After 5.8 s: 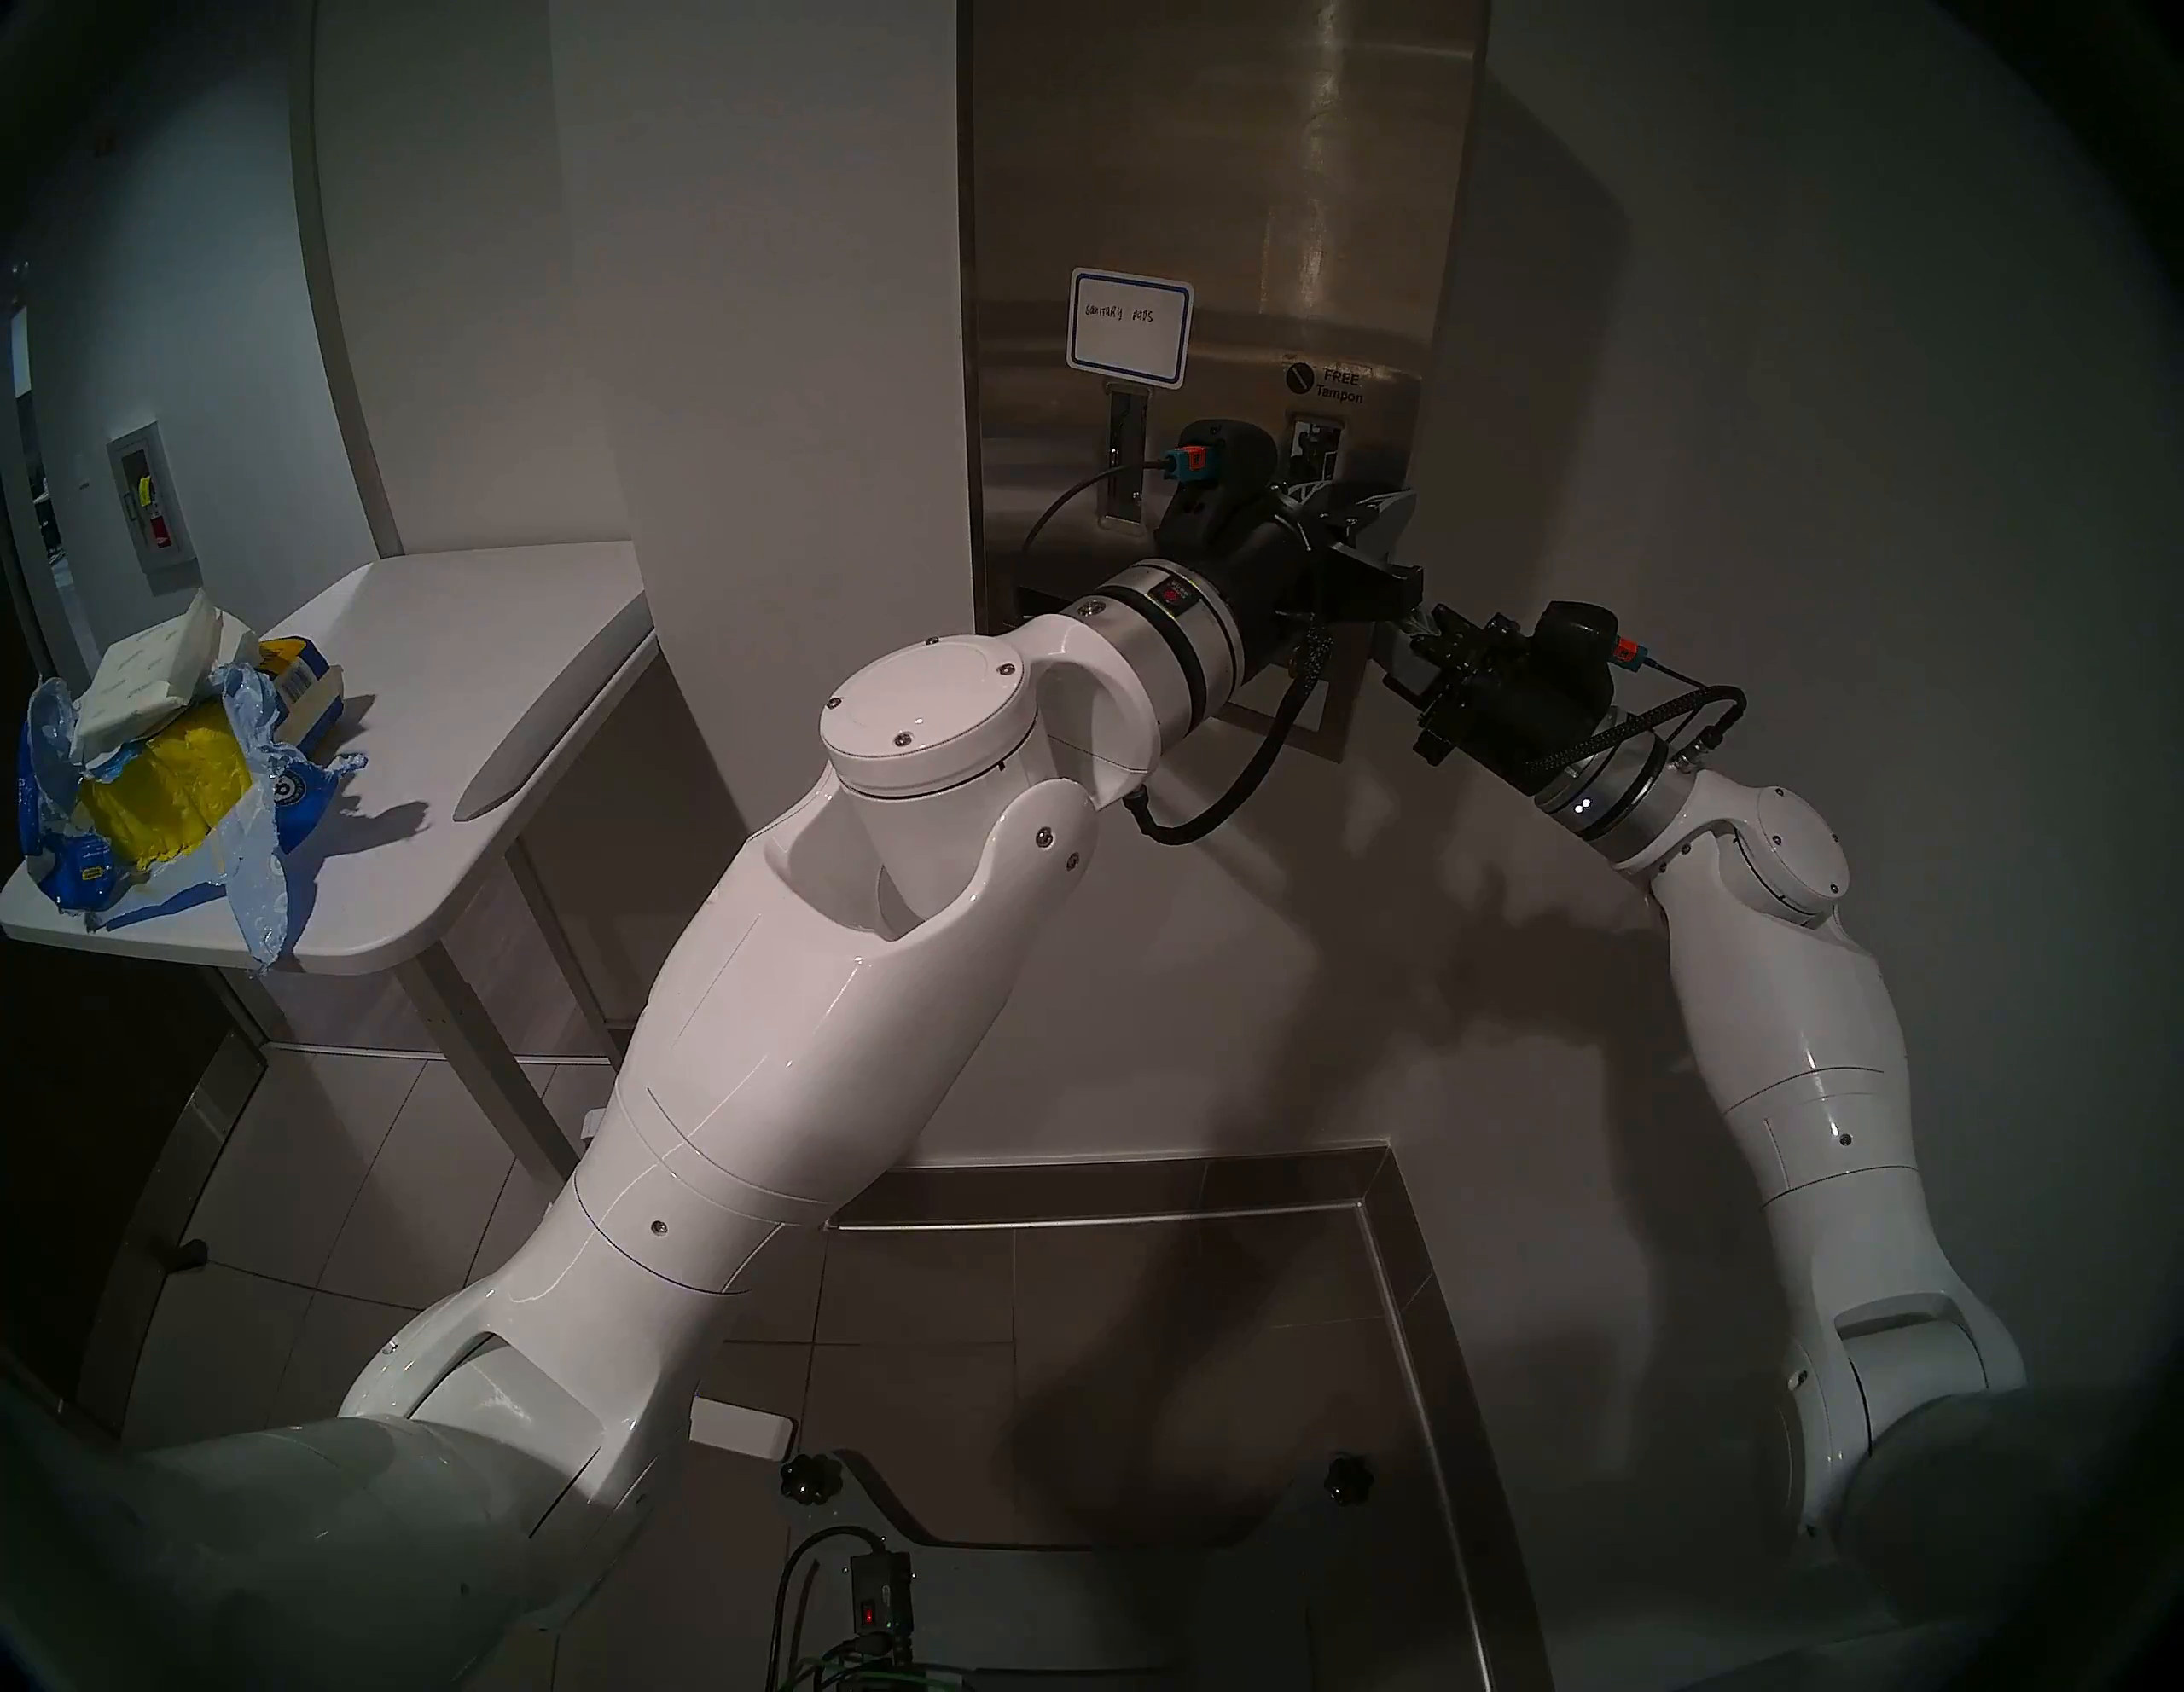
stainless steel dispenser door: (1208, 338) (1204, 340) (1191, 349) (1170, 358) (1143, 365) (1160, 360) (1177, 356) (1090, 380) (995, 398) (958, 403) (984, 403)
robot's left gripper: (1324, 508)/(1362, 514) (1317, 509)/(1355, 515) (1276, 519)/(1314, 525) (1214, 525)/(1251, 533) (1143, 529)/(1178, 540) (1089, 525)/(1115, 537) (722, 510)/(727, 511) (580, 515)/(585, 515) (650, 652)/(654, 652) (680, 739)/(684, 739) (719, 870)/(723, 870)
robot's right gripper: (1394, 627)/(1393, 629) (1396, 645)/(1394, 646) (1408, 672)/(1406, 674) (1405, 672)/(1404, 673) (1401, 668)/(1400, 670) (1393, 675)/(1392, 677) (1380, 682)/(1379, 684) (1371, 666)/(1370, 668) (1356, 645)/(1355, 647) (1352, 643)/(1350, 645) (1323, 591)/(1321, 593)

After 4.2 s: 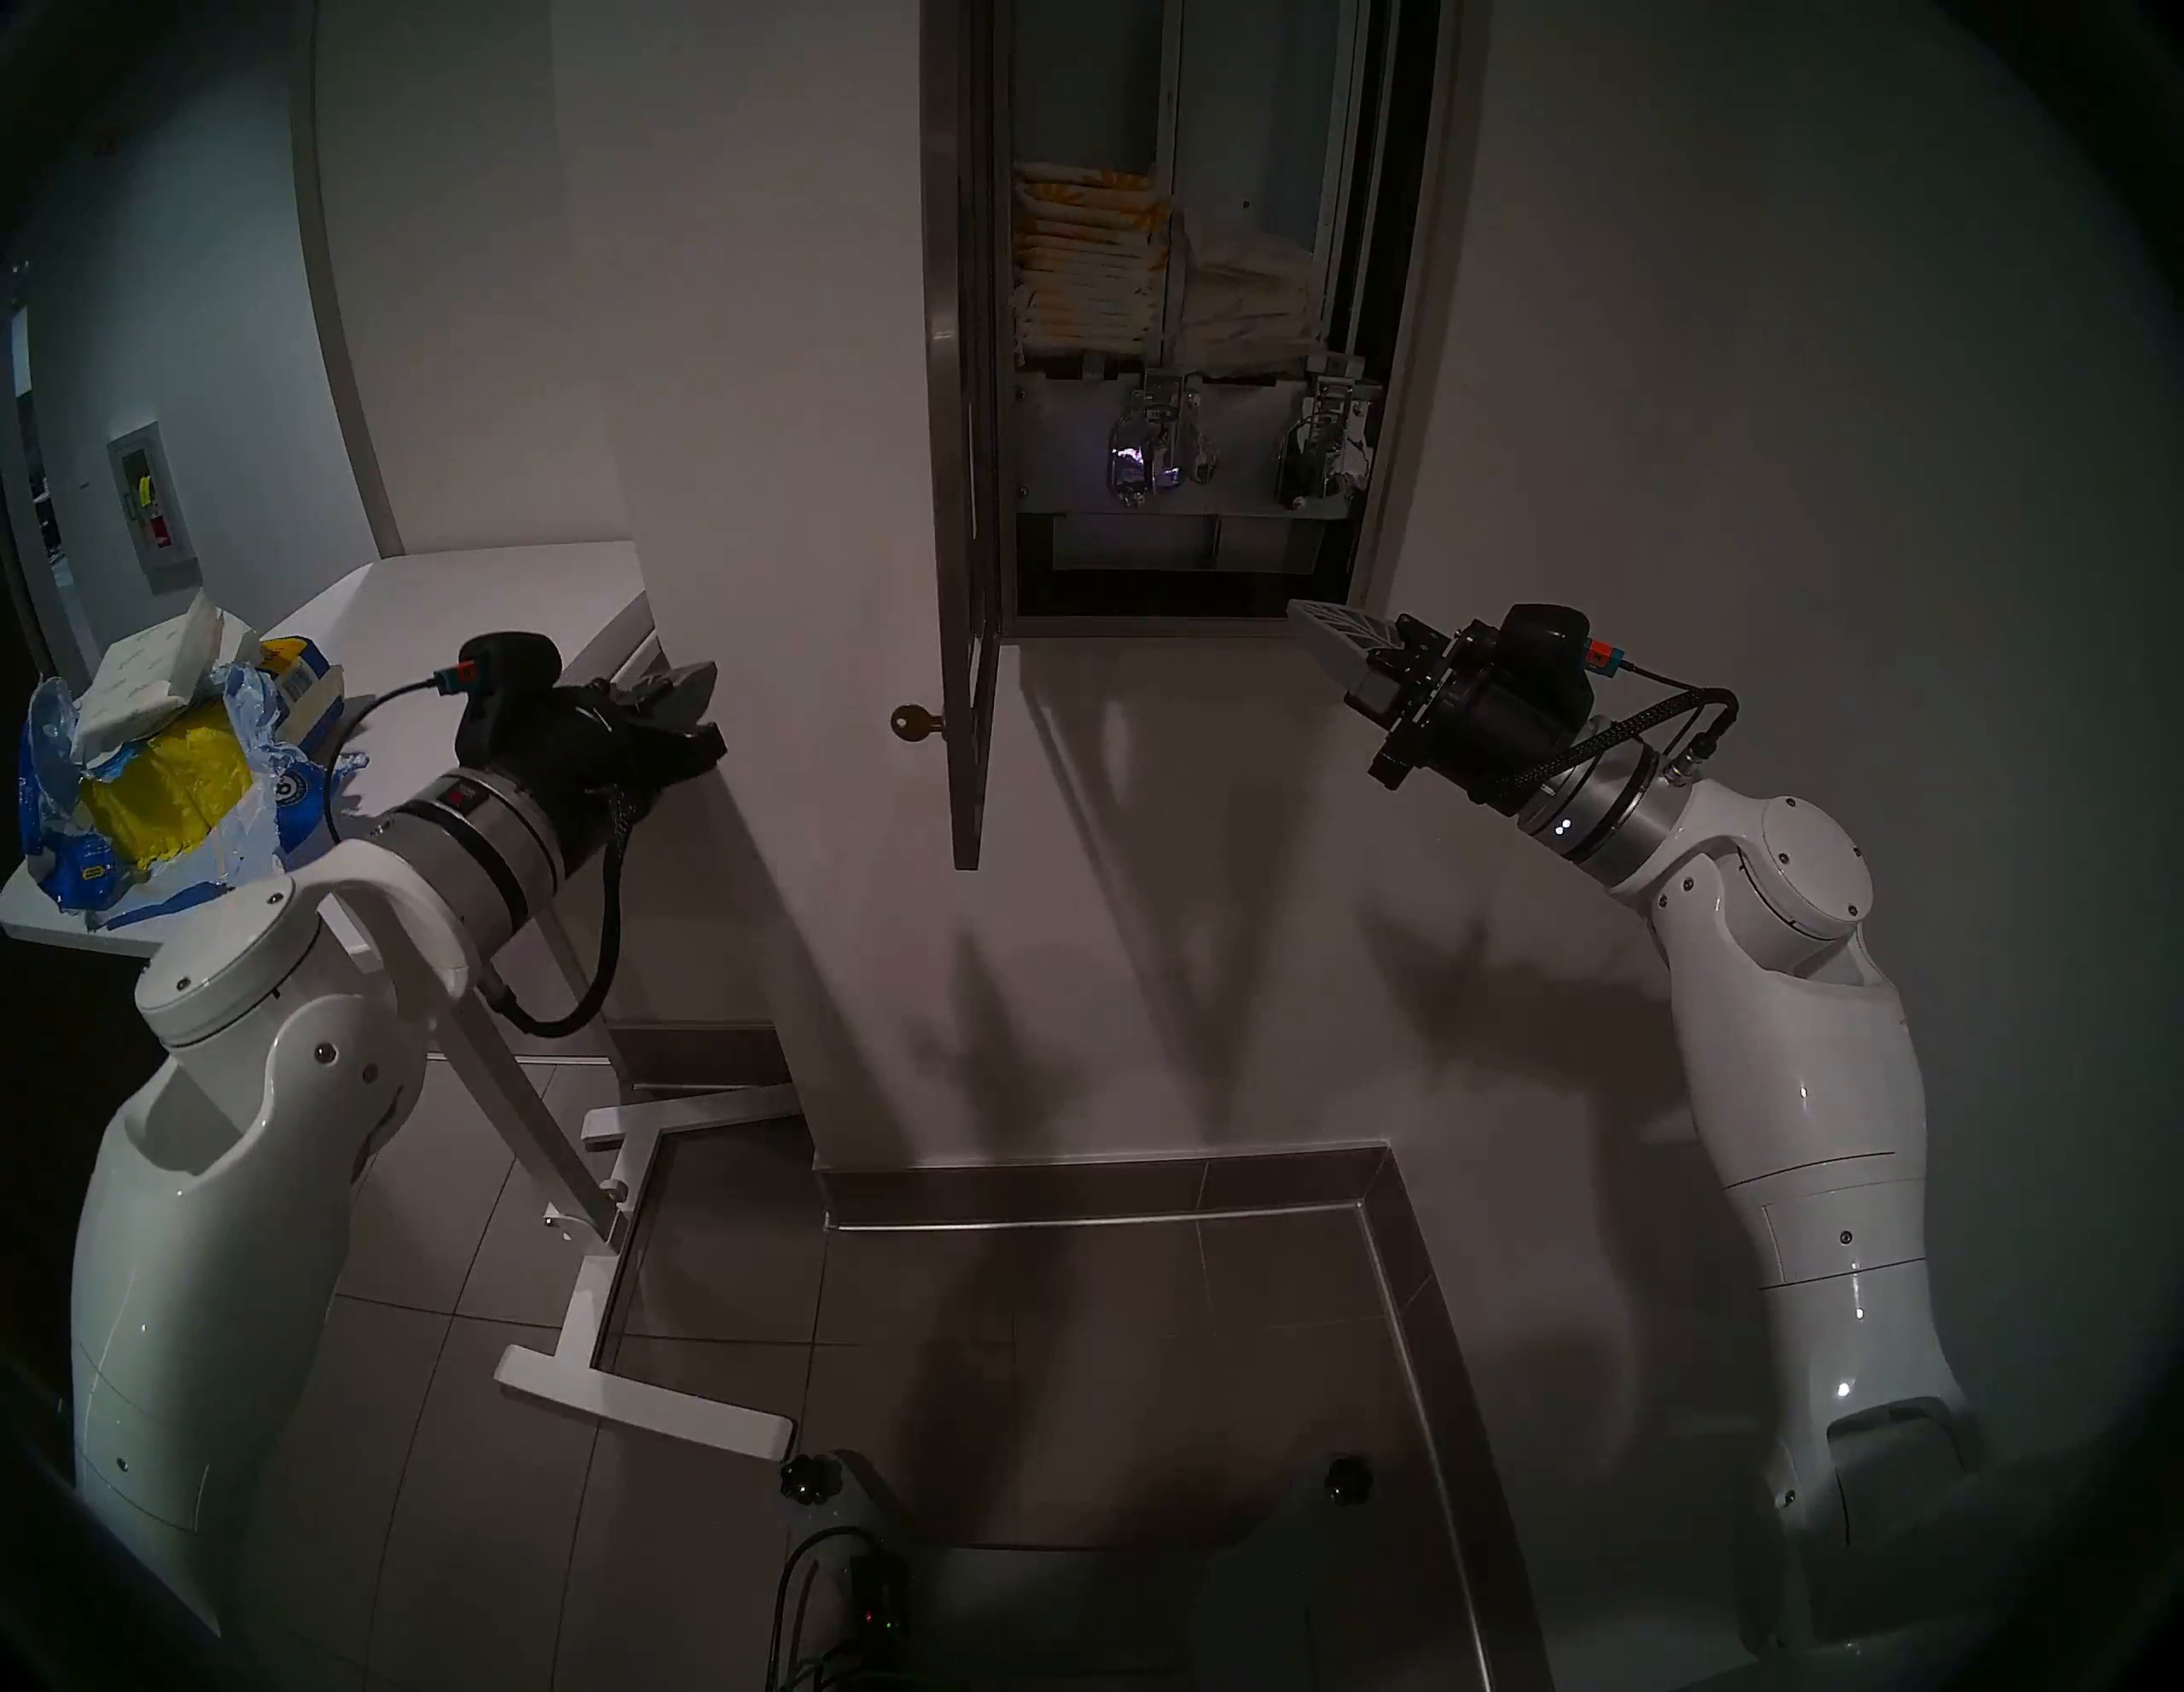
stainless steel dispenser door: (962, 403) (955, 403) (1003, 403) (1065, 389) (1092, 382) (949, 403) (873, 376) (797, 350) (751, 327) (762, 316) (770, 308)
robot's left gripper: (668, 692)/(671, 692) (693, 788)/(697, 788) (722, 898)/(726, 898) (710, 910)/(740, 911) stops
robot's right gripper: (1354, 643)/(1352, 644) (1348, 633)/(1347, 635) (1317, 534)/(1316, 536) (1282, 395)/(1280, 397) (1189, 319)/(1186, 321) (1030, 281)/(1028, 283) (895, 257)/(893, 259) (834, 314)/(831, 316) (805, 307)/(803, 310) stops

